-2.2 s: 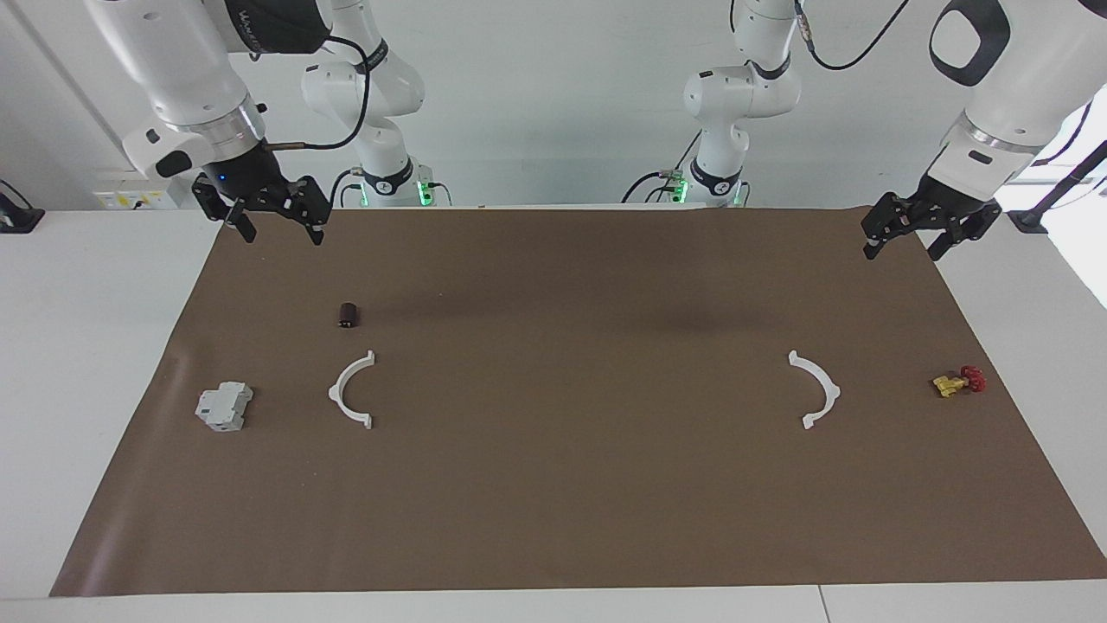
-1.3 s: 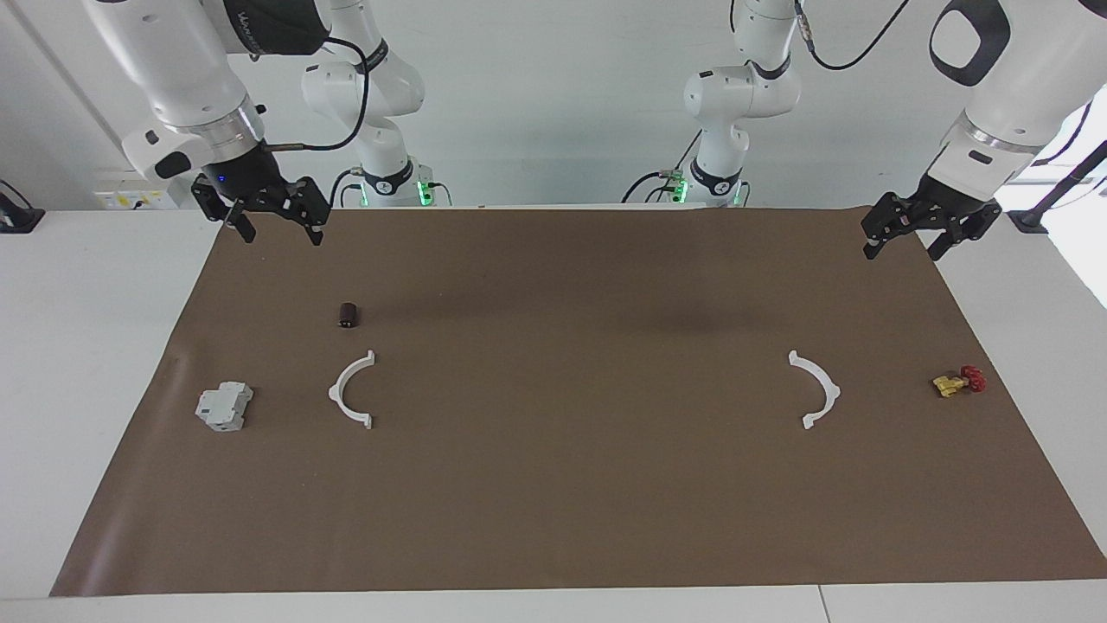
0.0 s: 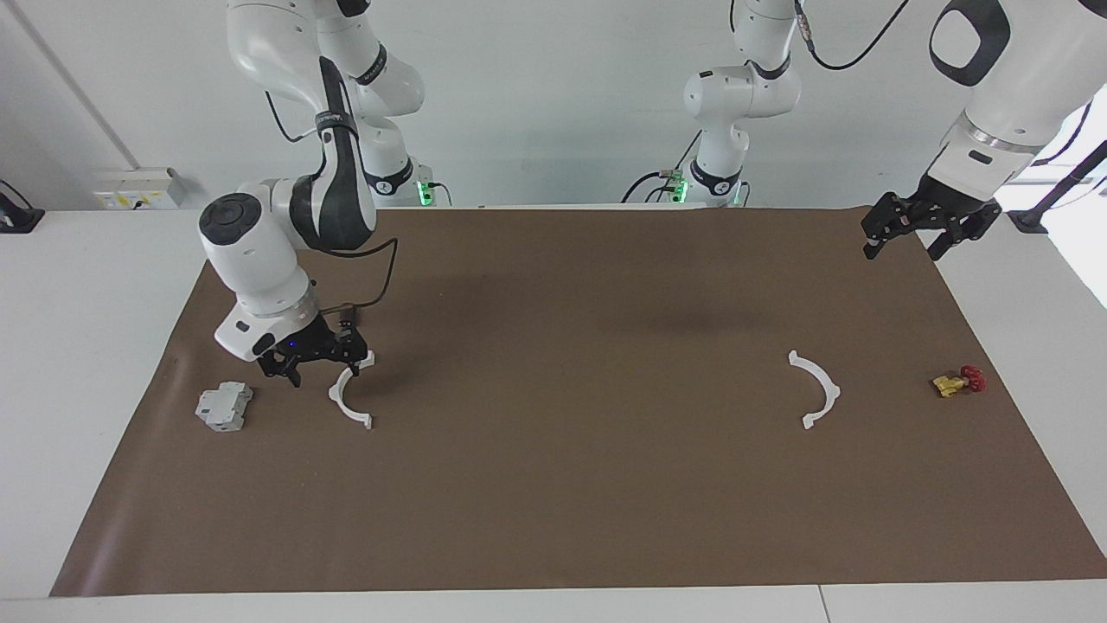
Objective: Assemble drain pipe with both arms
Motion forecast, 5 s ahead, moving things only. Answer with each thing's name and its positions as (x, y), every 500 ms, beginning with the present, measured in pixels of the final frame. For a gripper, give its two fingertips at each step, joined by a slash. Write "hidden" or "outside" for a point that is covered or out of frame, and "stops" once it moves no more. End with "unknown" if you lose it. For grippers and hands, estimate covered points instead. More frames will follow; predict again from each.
white half-ring pipe clamp: (351, 389) (351, 389) (351, 389) (351, 389) (351, 389) (417, 382) (497, 372) (542, 369) stops
robot's left gripper: (873, 254)/(933, 254) (873, 254)/(933, 254) (872, 251)/(931, 251) (874, 253)/(932, 253) (861, 299)/(917, 298) (837, 352)/(889, 351) (835, 382)/(885, 383) (822, 397)/(870, 399) (816, 390)/(858, 391) (833, 398)/(844, 398) (829, 392)/(840, 392)
robot's right gripper: (299, 383)/(353, 374) (293, 406)/(342, 394) (310, 409)/(353, 398) (321, 405)/(351, 397) (325, 403)/(351, 396) (334, 397)/(345, 395) (459, 371)/(470, 371) (519, 374)/(530, 375) (515, 376)/(526, 376) (519, 380)/(529, 380) (505, 374)/(540, 373)

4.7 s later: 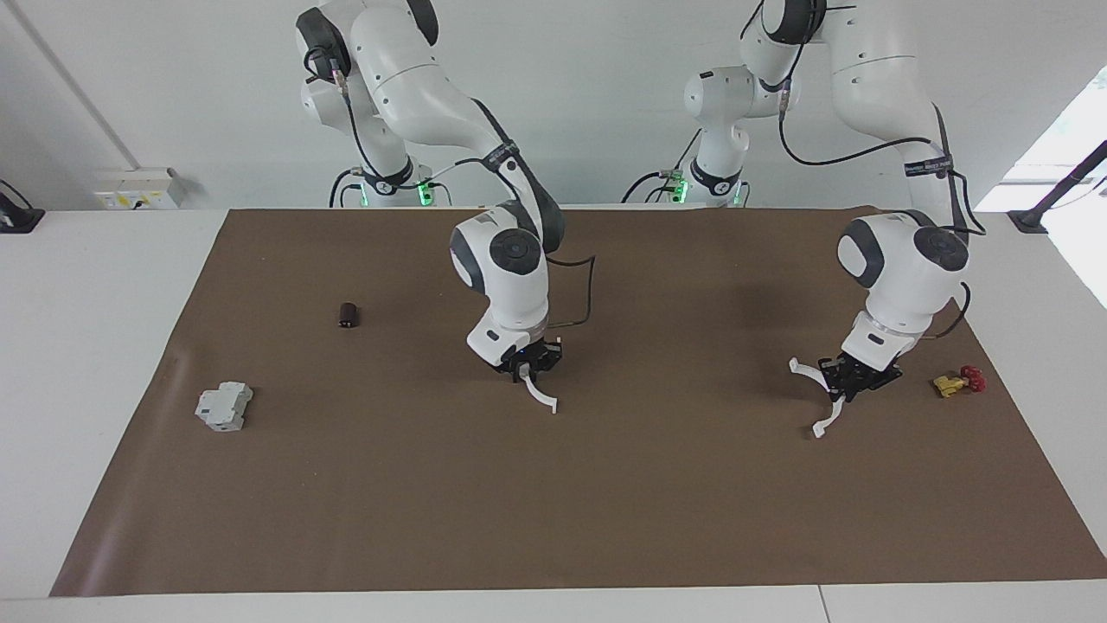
white half-ring pipe clamp: (822, 395) (793, 390) (686, 386) (644, 387) (604, 387) (590, 385) (582, 381) stops
robot's left gripper: (836, 398)/(847, 398) (802, 392)/(813, 392) (697, 387)/(708, 387) (636, 394)/(647, 394) (610, 392)/(621, 393) (597, 389)/(607, 390) (593, 385)/(603, 387) (585, 378)/(595, 379) stops
robot's right gripper: (518, 380)/(530, 380) (476, 360)/(528, 361) (330, 291)/(391, 297) (283, 251)/(346, 256) (265, 252)/(328, 256) stops

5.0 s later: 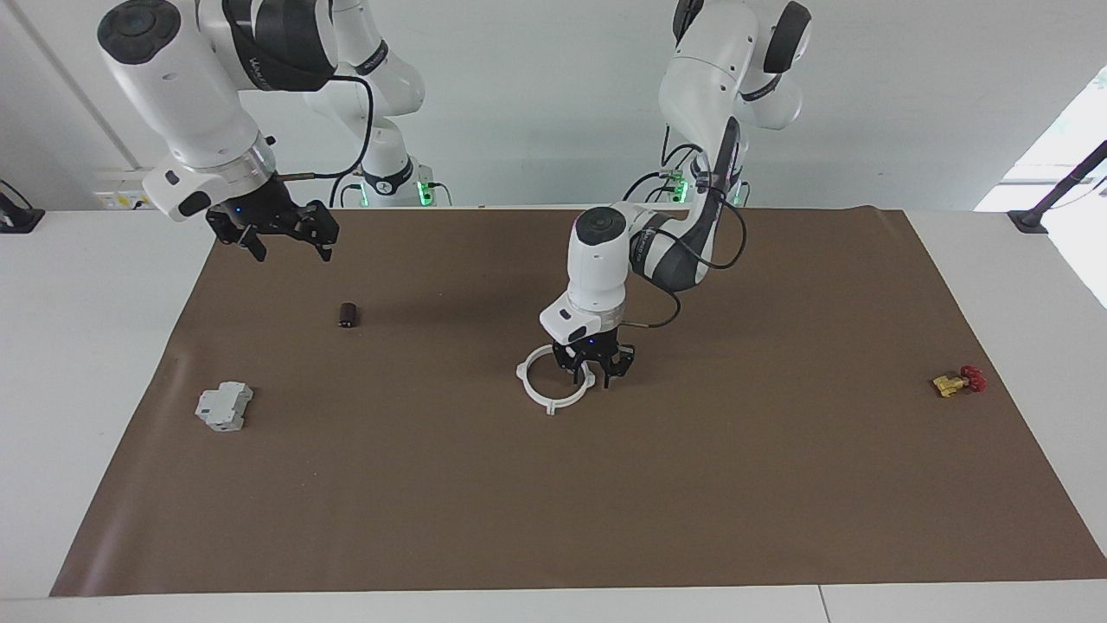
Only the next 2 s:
robot's left gripper: (578, 382)/(603, 385) (572, 378)/(619, 384) (657, 363)/(709, 360) (772, 337)/(825, 330) (843, 278)/(899, 273)

